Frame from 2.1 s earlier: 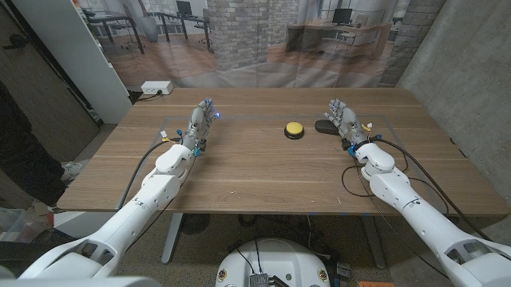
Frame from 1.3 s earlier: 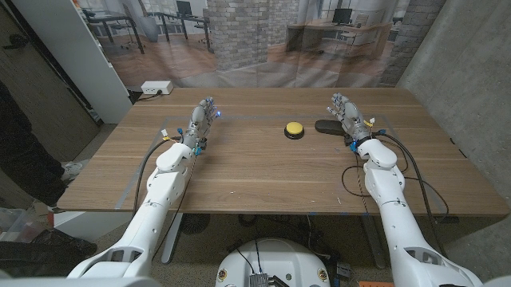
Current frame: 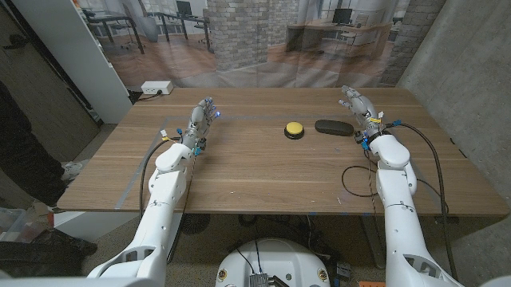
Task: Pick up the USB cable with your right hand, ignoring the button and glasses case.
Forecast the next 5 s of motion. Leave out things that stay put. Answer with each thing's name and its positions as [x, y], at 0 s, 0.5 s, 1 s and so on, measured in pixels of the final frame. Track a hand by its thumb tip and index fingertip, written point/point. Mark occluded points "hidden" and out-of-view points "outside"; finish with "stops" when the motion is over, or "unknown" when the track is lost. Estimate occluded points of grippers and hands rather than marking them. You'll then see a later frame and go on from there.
right robot hand: [339, 101]/[343, 88] [344, 98]/[346, 85] [348, 94]/[350, 83] [349, 88]/[355, 81] [353, 87]/[360, 79] [357, 88]/[365, 79] [361, 89]/[371, 79] [366, 92]/[377, 80] [372, 95]/[384, 82] [378, 99]/[390, 85] [387, 105]/[399, 90]

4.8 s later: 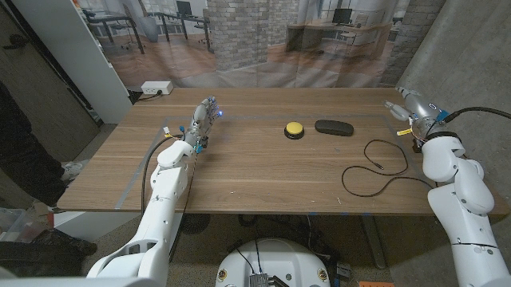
right robot hand: [384, 103]/[396, 88] [391, 108]/[404, 93] [393, 112]/[406, 98] [396, 117]/[410, 103] [400, 122]/[415, 111] [404, 128]/[419, 118] [408, 134]/[424, 126] [408, 137]/[425, 132] [408, 140]/[425, 138] [406, 143]/[425, 143] [402, 145]/[423, 148]

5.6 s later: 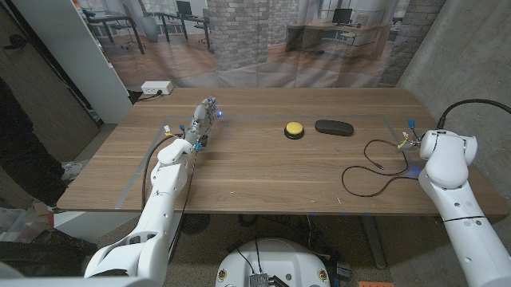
black USB cable: [388, 176] [388, 176] [388, 176] [388, 176] [388, 176] [388, 176] [388, 176] [388, 176] [388, 176] [385, 184] [388, 189]
right robot hand: [398, 148]/[420, 155] [396, 152]/[417, 158] [394, 155]/[415, 161] [393, 157]/[412, 163] [394, 159]/[411, 165] [395, 162]/[410, 167] [399, 166]/[410, 169] [403, 169]/[410, 172] stops

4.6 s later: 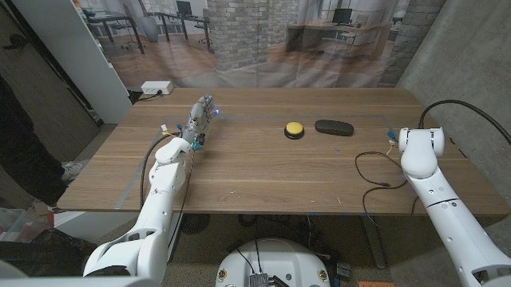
black USB cable: [385, 186] [388, 188] [390, 182] [393, 178] [392, 173] [392, 168] [392, 161] [393, 156] [395, 151] [398, 147] [400, 145]
right robot hand: [406, 171]/[412, 174] [407, 166]/[414, 169] [408, 157]/[416, 158] [410, 148]/[418, 147] [411, 141]/[419, 139] [411, 135]/[419, 132] [410, 129]/[419, 125] [410, 122]/[419, 118] [411, 115]/[420, 111] [413, 107]/[422, 103] [414, 100]/[423, 95]

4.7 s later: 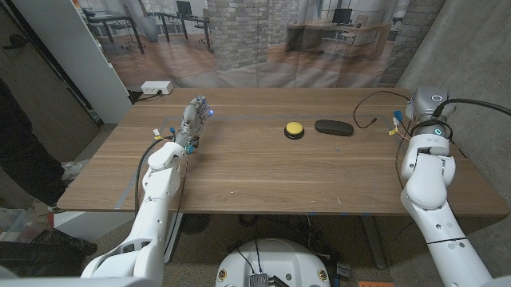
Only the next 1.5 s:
black USB cable: [399, 146] [401, 144] [404, 140] [407, 137]
right robot hand: [414, 104]/[422, 99] [415, 98]/[424, 93] [417, 92]/[426, 87] [421, 86]/[430, 82]

